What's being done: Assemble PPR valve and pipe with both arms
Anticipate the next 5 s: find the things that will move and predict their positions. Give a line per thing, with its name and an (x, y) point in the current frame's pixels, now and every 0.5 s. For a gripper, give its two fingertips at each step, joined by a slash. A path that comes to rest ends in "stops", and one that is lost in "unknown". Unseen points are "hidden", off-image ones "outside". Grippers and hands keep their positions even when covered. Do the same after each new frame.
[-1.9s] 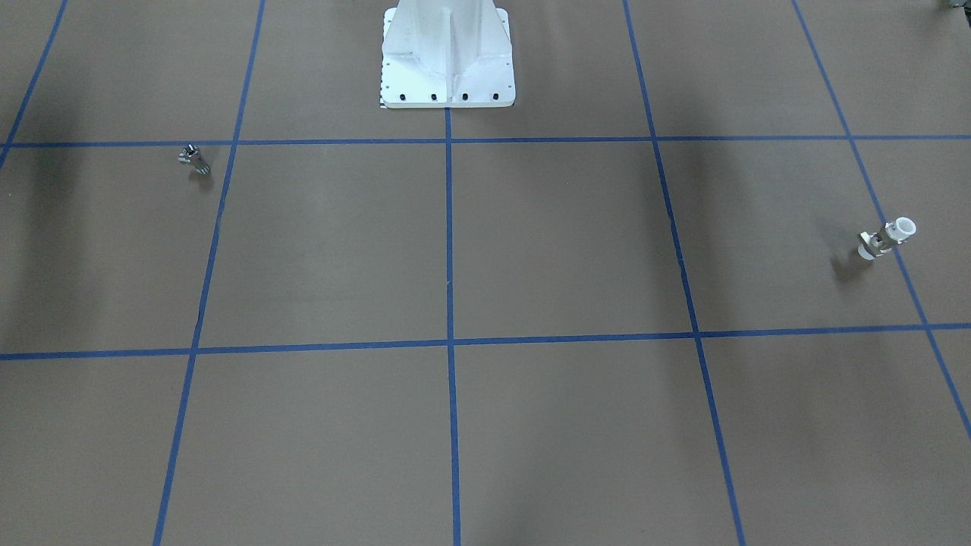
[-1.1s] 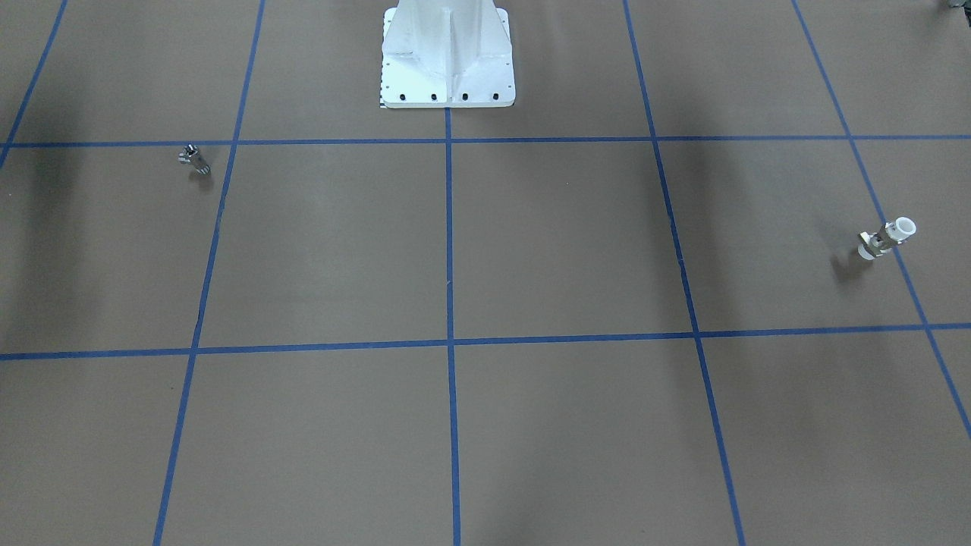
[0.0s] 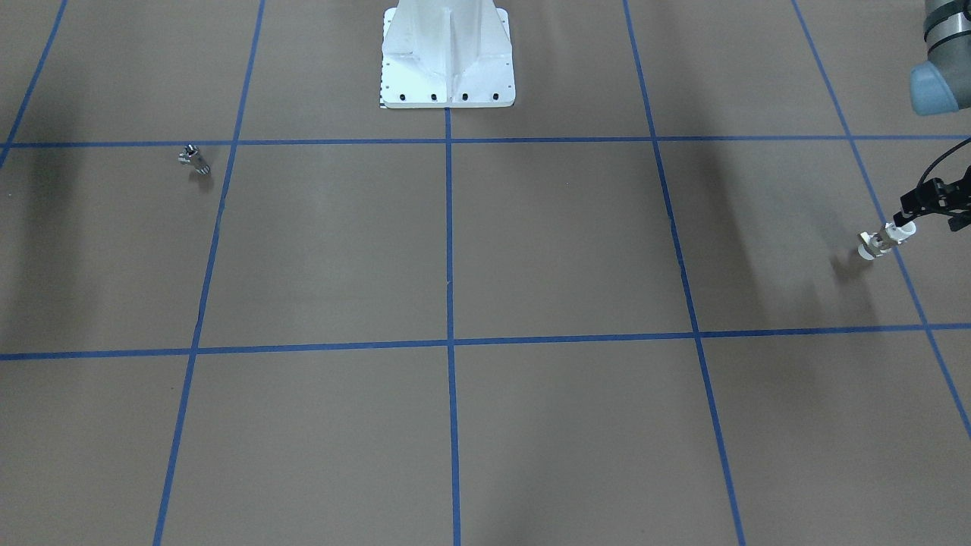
white PPR valve: (884, 238) (884, 238) (884, 238) (884, 238) (863, 233) (842, 227) (758, 224) (613, 224) (474, 225) (460, 242) (446, 258)
robot's left gripper: (951, 229)/(899, 224) (940, 232)/(888, 228) (928, 233)/(886, 229) (921, 233)/(887, 230) (903, 229)/(884, 227) (888, 223)/(869, 220) (784, 210)/(766, 209) (569, 196)/(548, 198) (454, 227)/(433, 231) (450, 243)/(429, 248) (454, 248)/(433, 252)

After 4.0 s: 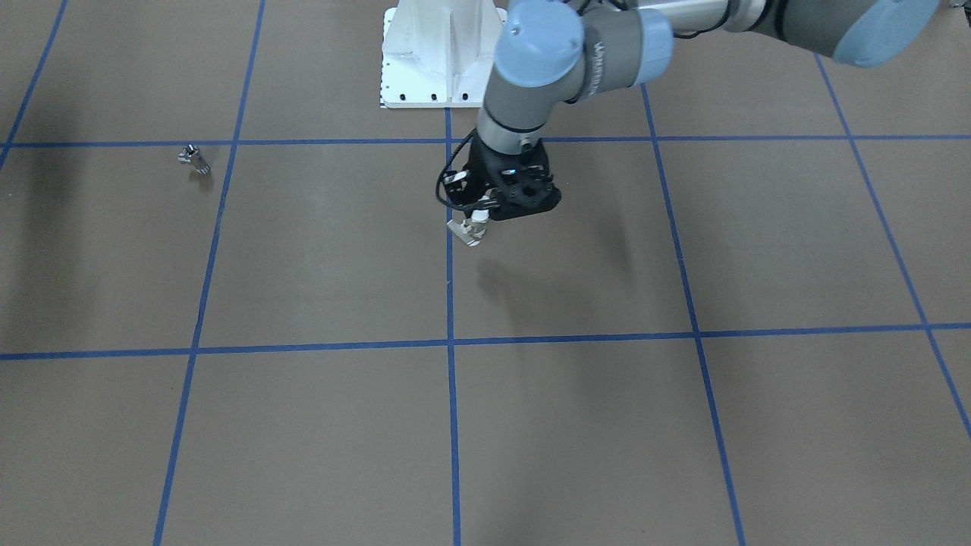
white PPR valve: (475, 224) (461, 241) (447, 258) (440, 266) stops
robot's left gripper: (455, 226)/(434, 230) (450, 243)/(429, 248) (454, 248)/(433, 252) (458, 249)/(437, 254) (461, 250)/(440, 254) (465, 247)/(435, 254) (471, 238)/(428, 247) (560, 197)/(512, 201) (627, 188)/(580, 191) (652, 195)/(605, 200) (656, 195)/(610, 201)
robot's right gripper: outside outside outside outside outside outside outside (64, 211)/(7, 219) (167, 175)/(116, 182) (204, 158)/(156, 162) (215, 150)/(169, 154)

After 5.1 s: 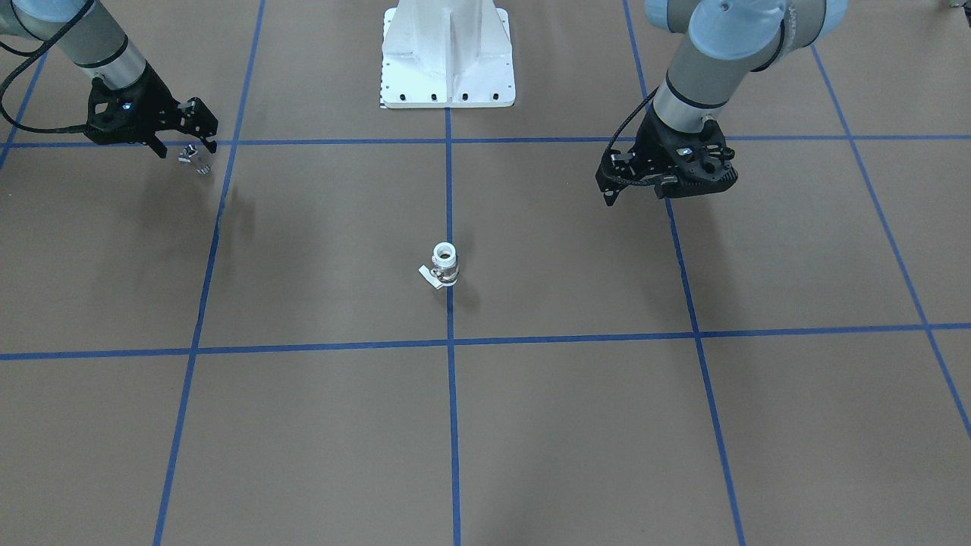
small chrome pipe fitting: (194, 159) (194, 159) (194, 159) (204, 163) (243, 180) (291, 196) (357, 211) (423, 226) (448, 235) (445, 239) (443, 242)
robot's left gripper: (657, 195)/(610, 201) (658, 197)/(612, 203) (659, 197)/(613, 203) (659, 196)/(613, 202) (678, 202)/(631, 205) (761, 217)/(709, 216) (804, 214)/(750, 207) stops
robot's right gripper: (216, 150)/(170, 153) (218, 149)/(176, 153) (212, 152)/(186, 154) (204, 153)/(189, 155) (225, 172)/(210, 172) (341, 192)/(324, 190) (439, 223)/(422, 219) (457, 233)/(440, 229) (455, 236)/(438, 232) stops

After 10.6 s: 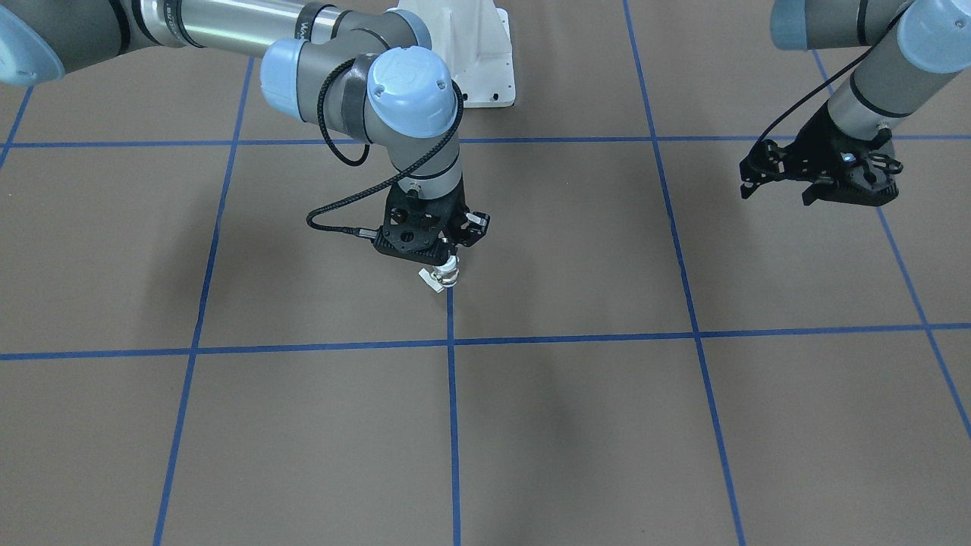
robot's left gripper: (803, 201)/(746, 194) (803, 200)/(745, 193) (803, 199)/(746, 192) (828, 196)/(770, 189) (929, 185)/(869, 175) outside/(958, 173) outside outside stops
robot's right gripper: (452, 252)/(435, 248) (462, 253)/(425, 244) (464, 245)/(416, 235) (376, 217)/(320, 207) (186, 219)/(123, 216) (16, 194)/outside outside outside outside outside outside

